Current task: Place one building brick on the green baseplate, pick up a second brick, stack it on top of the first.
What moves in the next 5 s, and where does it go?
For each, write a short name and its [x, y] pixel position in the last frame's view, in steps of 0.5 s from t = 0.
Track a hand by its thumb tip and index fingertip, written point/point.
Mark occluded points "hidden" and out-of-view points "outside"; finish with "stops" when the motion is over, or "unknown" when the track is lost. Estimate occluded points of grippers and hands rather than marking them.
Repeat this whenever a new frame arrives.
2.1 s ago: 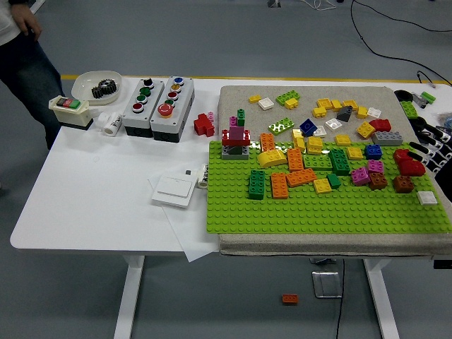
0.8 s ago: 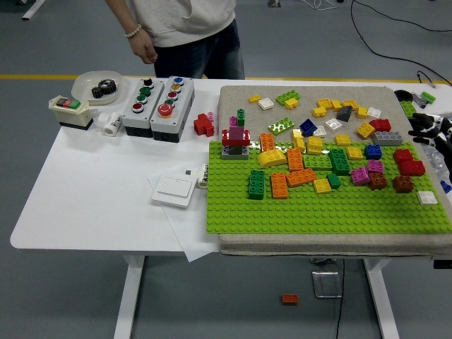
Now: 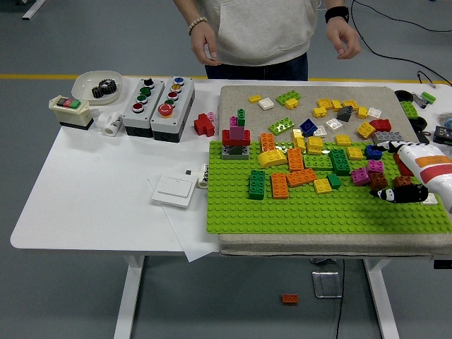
robot hand: [371, 193]/[373, 147] [327, 201]/[323, 154] [274, 210]/[272, 165] [257, 201]/[257, 156] [243, 197]/[246, 151] [243, 201]/[242, 158] [247, 202]/[244, 161] [248, 202]/[247, 163] [248, 200]/[252, 174] [248, 200]/[254, 177] [242, 197]/[249, 176]
human hand on the left: [214, 57]/[218, 64] [232, 68]/[237, 74] [236, 83]/[236, 88] [235, 87]/[232, 90] [221, 128]/[209, 140] [220, 140]/[207, 153] stops
human hand on the right: [341, 53]/[338, 59] [364, 92]/[366, 102] [331, 109]/[345, 124] [331, 105]/[347, 120] [363, 115]/[388, 134] [371, 119]/[394, 140] stops

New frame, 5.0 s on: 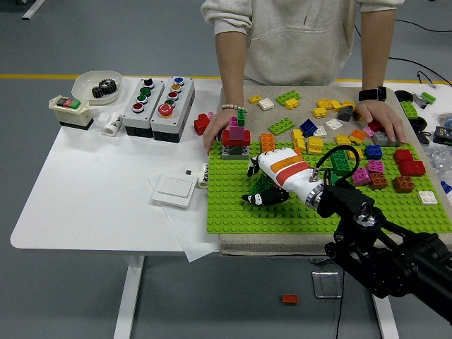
long dark green brick: [263, 186] [262, 186] [269, 183] [287, 182] [306, 198] [316, 210] stops
robot hand: [242, 197]/[249, 176] [242, 195]/[250, 177] [248, 192]/[257, 174] [267, 192]/[274, 173] [288, 212]/[292, 191] [302, 224]/[302, 203] [302, 226]/[302, 206] [302, 228]/[300, 206] [304, 230]/[296, 204] [306, 226]/[290, 191] [304, 213]/[292, 169]

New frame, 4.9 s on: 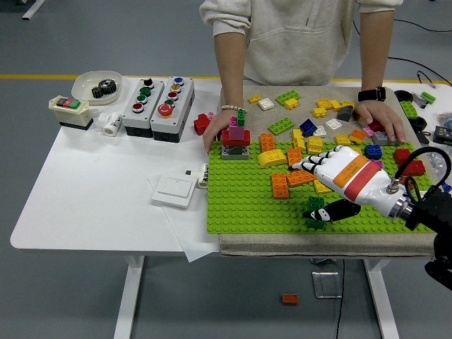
robot hand: [303, 215]/[289, 168] [306, 205]/[305, 171] [301, 209]/[300, 185] [297, 218]/[297, 196] [295, 227]/[295, 206] [294, 232]/[293, 210] [293, 233]/[293, 212] stops

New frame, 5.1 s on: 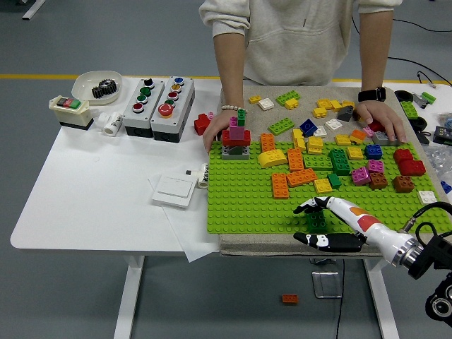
robot hand: [294, 235]/[294, 213] [293, 240]/[293, 216] [292, 238]/[292, 215] [288, 227]/[289, 205] [289, 226]/[289, 204] [302, 209]/[306, 185] [338, 171]/[349, 141] [372, 186]/[366, 145] [356, 186]/[347, 150] [353, 186]/[349, 159] [357, 187]/[352, 165]
human hand on the right: [369, 121]/[393, 141] [369, 121]/[393, 141] [369, 120]/[393, 140] [374, 114]/[396, 136] [374, 109]/[398, 129] [362, 108]/[391, 120] [357, 108]/[388, 120] stops

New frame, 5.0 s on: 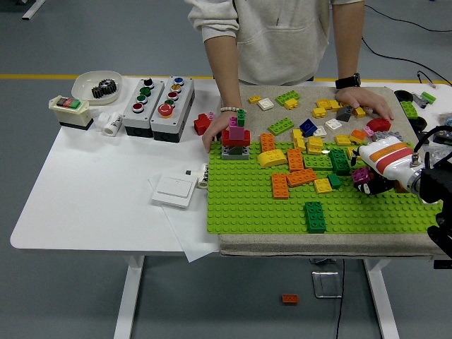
square magenta brick: [362, 176] [360, 176] [362, 178] [363, 178] [363, 178] [363, 178] [359, 175] [351, 174] [332, 190] [322, 203] [315, 201]
robot hand: [357, 187]/[352, 165] [359, 186]/[357, 167] [362, 188]/[358, 168] [363, 189]/[358, 168] [363, 189]/[360, 169] [361, 188]/[361, 170] [356, 184]/[358, 166] [345, 183]/[349, 166] [326, 200]/[330, 181] [317, 213]/[320, 193] [310, 211]/[313, 192]
human hand on the left: [220, 140]/[208, 153] [220, 140]/[208, 153] [220, 140]/[208, 153] [220, 140]/[208, 153] [220, 140]/[208, 153] [220, 140]/[208, 153] [220, 140]/[208, 153] [220, 140]/[208, 153] [220, 140]/[208, 153] [220, 140]/[208, 152] [220, 130]/[209, 143]

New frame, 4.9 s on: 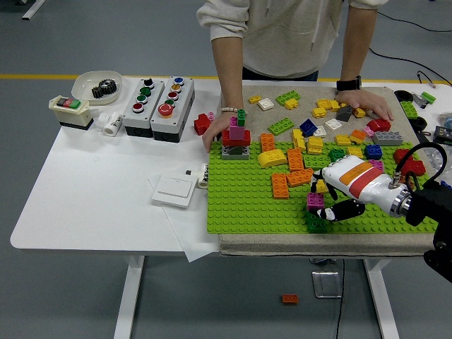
robot hand: [310, 211]/[313, 192] [310, 212]/[313, 193] [311, 213]/[315, 194] [313, 214]/[316, 195] [312, 215]/[314, 195] [310, 214]/[312, 194] [307, 212]/[310, 193] [305, 212]/[309, 193] [306, 213]/[309, 194] [307, 213]/[309, 194] [306, 220]/[305, 194]
human hand on the left: [220, 140]/[208, 152] [220, 90]/[213, 107] [196, 80]/[185, 80] [195, 87]/[184, 81] stops

